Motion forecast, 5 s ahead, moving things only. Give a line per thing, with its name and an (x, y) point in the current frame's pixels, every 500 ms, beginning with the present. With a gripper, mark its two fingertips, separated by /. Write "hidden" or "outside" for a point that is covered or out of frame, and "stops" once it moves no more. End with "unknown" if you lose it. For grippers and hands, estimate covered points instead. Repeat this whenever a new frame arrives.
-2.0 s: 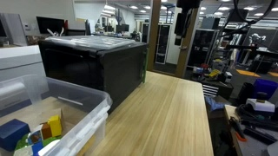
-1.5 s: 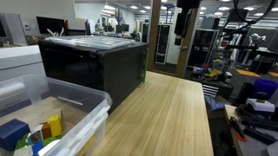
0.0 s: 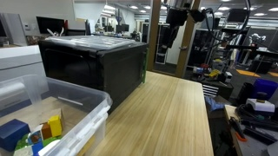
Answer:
black microwave door with green handle: (123, 75) (123, 75) (123, 75) (123, 75) (123, 75) (123, 75) (123, 75) (127, 76) (130, 77) (133, 78) (130, 77)
black robot gripper: (163, 51)/(167, 48) (152, 57)/(157, 53) (146, 56)/(151, 52) (141, 55)/(145, 51) (142, 56)/(145, 52) (143, 56)/(146, 52) (144, 57)/(147, 52) (151, 55)/(156, 51) (158, 53)/(165, 49) (162, 49)/(171, 46) (153, 38)/(163, 40)

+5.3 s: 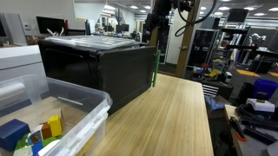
black microwave door with green handle: (128, 76) (128, 76) (133, 79) (148, 86) (155, 90) (165, 104) (168, 109) stops
black robot gripper: (147, 31)/(158, 36) (143, 47)/(153, 45) (153, 52)/(158, 49) (177, 52)/(175, 48) (187, 62)/(180, 53) (195, 65)/(182, 49) (174, 71)/(170, 63) (164, 66)/(163, 62) (157, 68)/(156, 64) (150, 67)/(150, 64) (144, 62)/(145, 61)

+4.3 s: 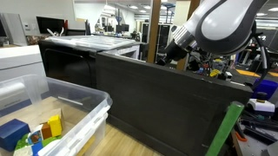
black robot gripper: (153, 70)/(152, 65) (147, 64)/(148, 63) (141, 60)/(143, 60) (140, 62)/(143, 62) (141, 62)/(143, 62) (139, 68)/(141, 67) (135, 72)/(137, 70) (130, 72)/(133, 70) (124, 70)/(128, 68) (119, 75)/(123, 73) (116, 75)/(120, 73)

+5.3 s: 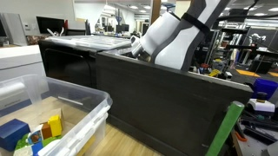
black robot gripper: (114, 75)/(119, 73) (109, 75)/(114, 73) (105, 76)/(109, 74) (105, 76)/(108, 74) (107, 75)/(108, 75) (111, 74)/(112, 74) (119, 73)/(120, 72) (129, 66)/(130, 65) (136, 57)/(137, 56) (142, 45)/(143, 42) (157, 58)/(155, 54)

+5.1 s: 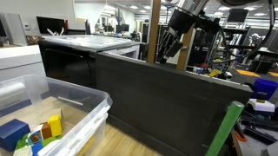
black robot gripper: (162, 64)/(158, 59) (174, 77)/(167, 71) (186, 89)/(175, 83) (187, 95)/(176, 88) (181, 96)/(173, 89) (173, 93)/(167, 88) (169, 91)/(163, 87) (171, 93)/(164, 89) (170, 90)/(164, 87) (168, 89)/(164, 85) (167, 86)/(164, 82)

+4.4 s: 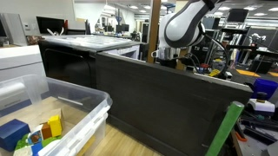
black robot gripper: (168, 90)/(164, 85) (167, 86)/(164, 82) (166, 83)/(163, 79) (167, 82)/(164, 79) (167, 88)/(163, 84) (165, 89)/(160, 86) (165, 90)/(160, 87) (165, 91)/(160, 87) (167, 93)/(161, 90) (167, 92)/(163, 90) (167, 91)/(164, 89)

